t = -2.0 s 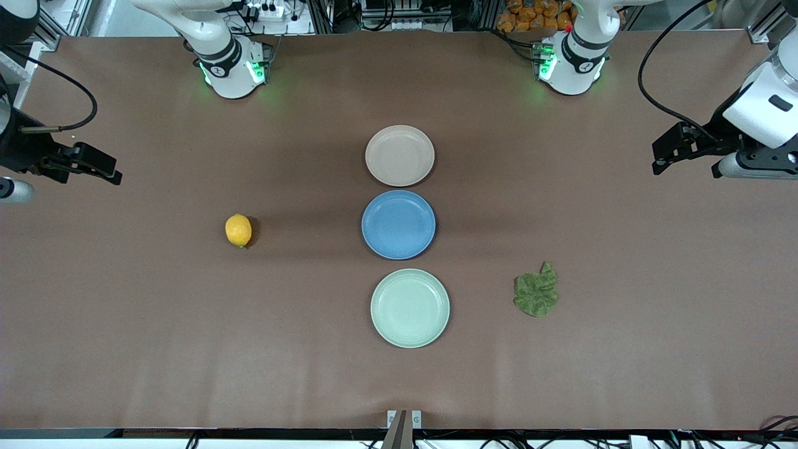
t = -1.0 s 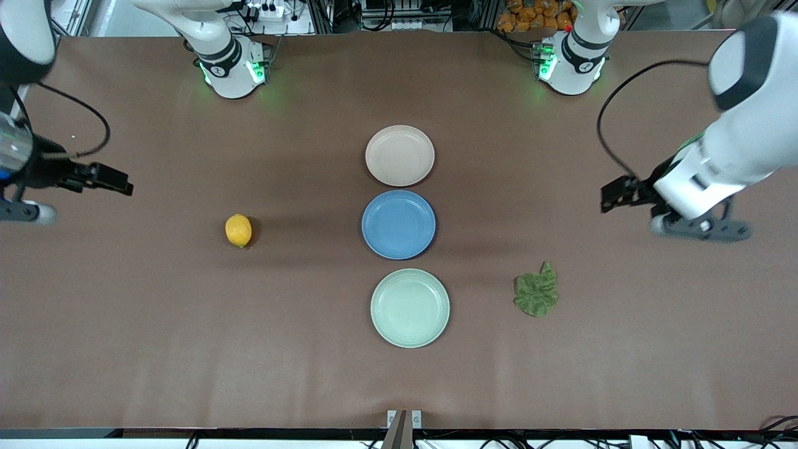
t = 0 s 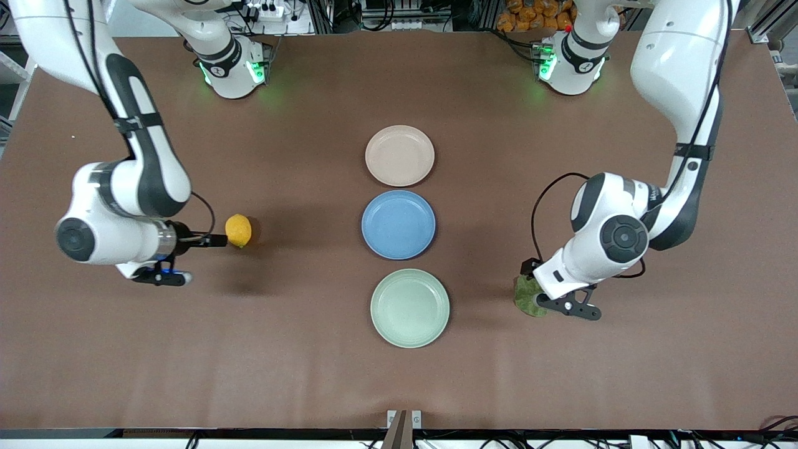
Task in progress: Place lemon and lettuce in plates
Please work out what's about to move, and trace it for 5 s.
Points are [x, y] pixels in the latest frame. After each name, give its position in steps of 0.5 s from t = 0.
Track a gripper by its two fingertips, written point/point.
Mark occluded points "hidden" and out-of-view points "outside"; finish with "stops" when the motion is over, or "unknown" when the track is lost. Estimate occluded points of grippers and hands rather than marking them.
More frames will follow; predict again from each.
yellow lemon: [238, 231] [238, 231] [239, 231] [240, 231] [243, 230] [266, 220] [345, 189] [364, 177] [384, 165] [394, 161] [393, 163]
green lettuce leaf: [536, 292] [536, 292] [536, 292] [535, 292] [535, 292] [534, 290] [540, 296] [512, 303] [485, 310] [458, 316] [437, 318]
robot's left gripper: [528, 278]/[565, 287] [522, 282]/[557, 292] [517, 280]/[551, 290] [521, 284]/[554, 293] [521, 285]/[554, 294] [530, 290]/[545, 294] [546, 298]/[547, 299] [537, 305]/[538, 305] [496, 307]/[497, 308] [458, 310]/[460, 310] [438, 312]/[439, 313]
robot's right gripper: [193, 237]/[225, 240] [211, 233]/[241, 234] [217, 233]/[247, 234] [224, 233]/[250, 233] [233, 233]/[253, 233] [258, 223]/[279, 222] [336, 191]/[358, 193] [371, 165]/[393, 168] [383, 162]/[404, 165] [383, 157]/[407, 163] [367, 156]/[399, 164]

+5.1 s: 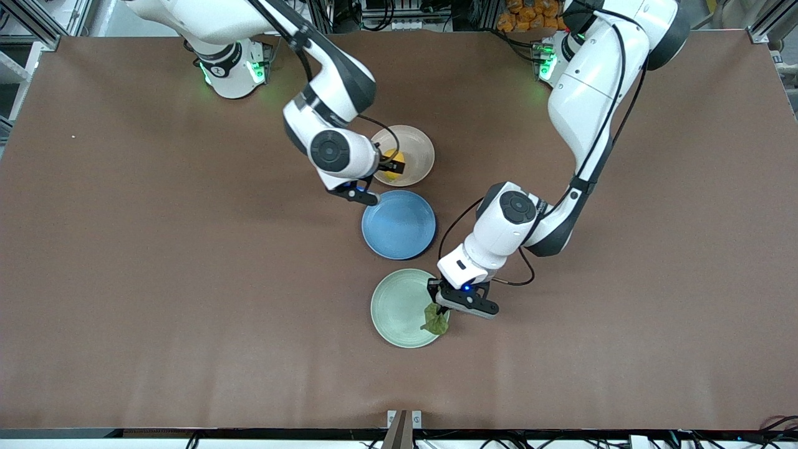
green lettuce leaf: [435, 318] [418, 312] [420, 321] stops
robot's left gripper: [436, 312]/[437, 313] [420, 305]/[421, 306] [410, 302]/[435, 310] [465, 296]/[507, 303] [547, 283]/[595, 283] [616, 240]/[669, 235] [645, 215]/[700, 210] [655, 192]/[708, 185] [661, 187]/[714, 180] [662, 179]/[714, 171] [658, 175]/[710, 167]
robot's right gripper: [362, 156]/[394, 165] [300, 155]/[338, 164] [210, 182]/[253, 185] [131, 205]/[176, 203] [102, 199]/[153, 198] [87, 200]/[138, 200] [84, 199]/[135, 199] stops

